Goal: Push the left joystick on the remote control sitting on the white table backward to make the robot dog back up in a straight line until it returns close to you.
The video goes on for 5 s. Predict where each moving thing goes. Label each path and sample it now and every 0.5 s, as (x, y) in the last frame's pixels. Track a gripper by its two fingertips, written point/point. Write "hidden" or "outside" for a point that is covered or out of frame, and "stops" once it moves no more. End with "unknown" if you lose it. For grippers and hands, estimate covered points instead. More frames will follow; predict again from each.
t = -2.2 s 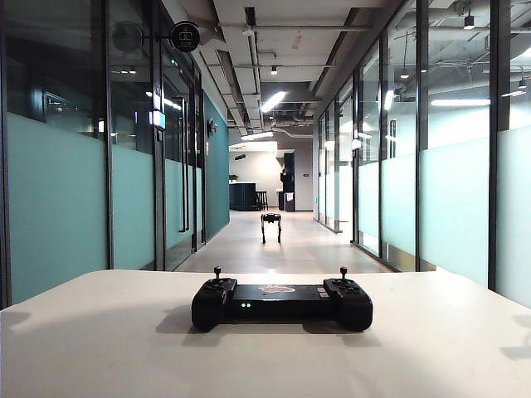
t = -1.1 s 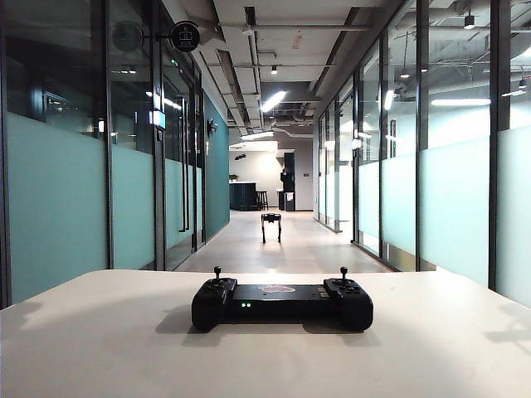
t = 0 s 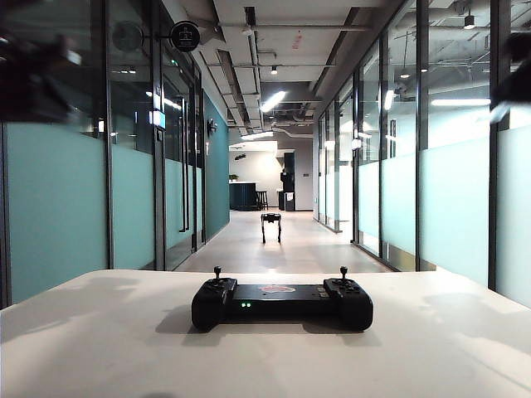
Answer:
black remote control: (282, 303) (282, 303) (282, 303) (282, 303) (282, 303) (279, 302) (272, 302) (266, 308) (265, 307) (265, 307) (261, 307)
robot's left gripper: (75, 118)/(75, 118) (130, 168)/(131, 168) (157, 191)/(157, 191) (170, 205)/(170, 205) stops
robot's right gripper: (496, 96)/(496, 96) (451, 181)/(451, 181) (407, 236)/(407, 236) (343, 286)/(388, 287) (324, 294)/(370, 297) (316, 314)/(361, 315) (323, 312)/(353, 313) (322, 313)/(351, 312) (318, 310)/(350, 306) (313, 311)/(347, 303) (316, 305)/(340, 299)

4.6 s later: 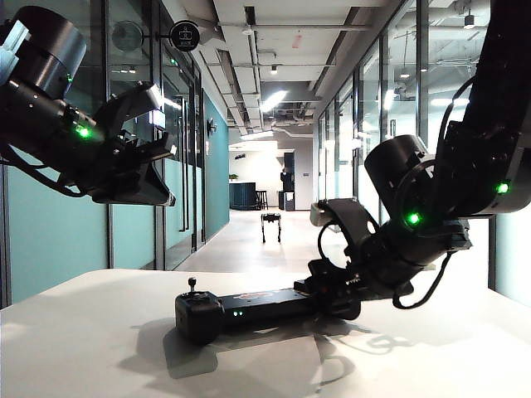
black remote control: (265, 307) (260, 308) (280, 303) (299, 297) (309, 295) stops
robot's left gripper: (172, 202)/(172, 202) (172, 202)/(172, 202) (176, 202)/(176, 202) (210, 223)/(210, 223) (237, 247)/(238, 247) (247, 252)/(247, 252) (257, 263)/(257, 263) (260, 268)/(260, 268) (251, 265)/(251, 265) (256, 262)/(256, 262) (264, 262)/(264, 262)
robot's right gripper: (312, 309)/(346, 301) (316, 305)/(339, 299) (331, 300)/(356, 297) (349, 296)/(376, 295) (358, 295)/(385, 294) stops

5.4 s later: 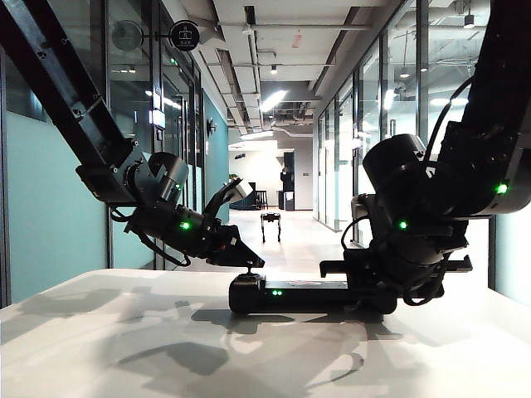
black robot dog: (271, 226) (271, 226) (270, 228) (270, 230) (271, 234) (272, 237) (274, 241) (275, 245) (277, 248) (280, 254) (283, 261)

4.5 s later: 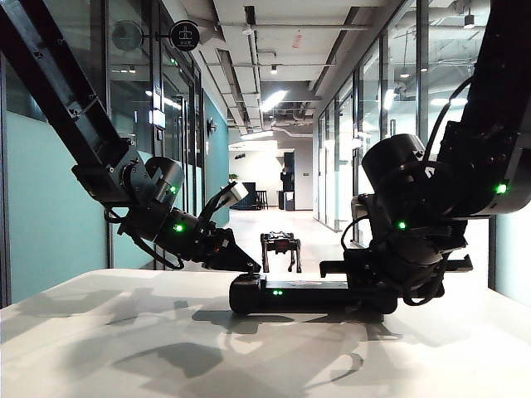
black robot dog: (280, 255) (283, 262) (287, 269) (292, 276) (295, 280) (297, 284) stops
robot's left gripper: (261, 271)/(261, 271) (261, 271)/(261, 271) (261, 271)/(261, 271) (261, 271)/(261, 271) (230, 253)/(230, 253) (213, 240)/(213, 240) (190, 196)/(190, 196) (138, 129)/(139, 129) (74, 97)/(74, 97) (1, 119)/(2, 119) outside
robot's right gripper: (364, 294)/(390, 293) (364, 294)/(390, 293) (364, 294)/(390, 293) (364, 294)/(390, 293) (360, 294)/(389, 293) (356, 273)/(393, 271) (397, 235)/(397, 235) (427, 166)/(427, 166) (458, 125)/(458, 125) (493, 126)/(493, 126) (524, 131)/(525, 131)

